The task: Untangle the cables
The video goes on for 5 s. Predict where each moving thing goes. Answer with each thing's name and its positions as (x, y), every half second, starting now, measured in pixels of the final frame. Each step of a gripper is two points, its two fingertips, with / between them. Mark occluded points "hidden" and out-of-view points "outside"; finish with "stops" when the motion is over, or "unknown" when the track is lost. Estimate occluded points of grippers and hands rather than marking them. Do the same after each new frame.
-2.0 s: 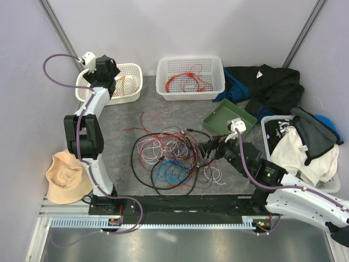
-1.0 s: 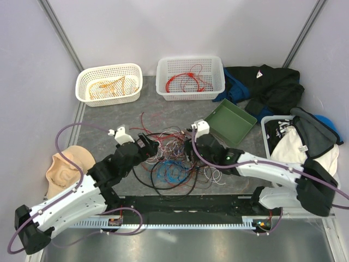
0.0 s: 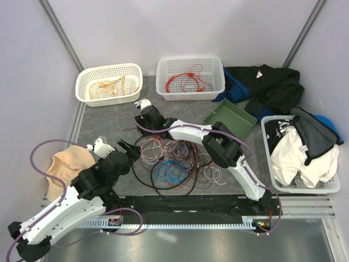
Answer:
robot's right gripper: (140, 130)/(149, 125) (142, 131)/(154, 125) (160, 115)/(173, 111) (156, 116)/(169, 113) (152, 118)/(165, 116) (151, 121)/(160, 118) (157, 122)/(157, 122) (153, 106)/(162, 103) (153, 126)/(162, 122) (148, 121)/(157, 118) (161, 124)/(161, 124)

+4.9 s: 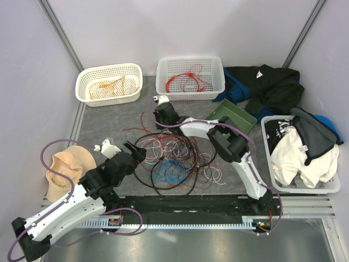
thin red wire: hidden (178, 122) (194, 125) (212, 120) (202, 108) (199, 104) (191, 91) (193, 59) (199, 61) (198, 78) (197, 82)
white rectangular mesh basket: (190, 78) (194, 85) (194, 89) (194, 90) (194, 90) (193, 85) (194, 83) stops
thick red cable: (185, 81) (188, 91) (189, 97) (189, 97) (189, 97) (188, 91) (188, 89) stops
robot's left gripper: (132, 161)/(144, 150) (133, 151)/(144, 141) (153, 132)/(164, 130) (161, 115)/(175, 112) (184, 125)/(184, 125) (182, 119)/(182, 119) (161, 91)/(166, 86) (142, 111)/(148, 106) (134, 123)/(141, 118) (135, 128)/(142, 123) (136, 133)/(143, 129)
robot's right gripper: (157, 122)/(157, 122) (176, 99)/(176, 99) (196, 103)/(196, 103) (208, 70)/(208, 70) (216, 67)/(216, 67) (210, 71)/(210, 71) (204, 58)/(204, 58) (204, 14)/(204, 14) (210, 11)/(210, 11) (197, 37)/(210, 39) (197, 75)/(212, 75)

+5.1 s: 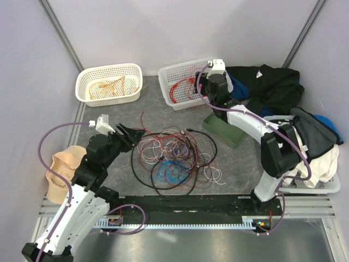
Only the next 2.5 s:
thin red wire: (197, 82) (197, 82) (197, 82) (197, 82) (191, 74) (193, 85)
robot's left gripper: (137, 135)/(144, 130) (139, 140)/(145, 136) (140, 142)/(146, 138) stops
robot's right gripper: (197, 82)/(212, 82) (199, 102)/(213, 101) (200, 103)/(206, 102) (201, 98)/(201, 98) (197, 64)/(197, 64) (191, 79)/(208, 79)

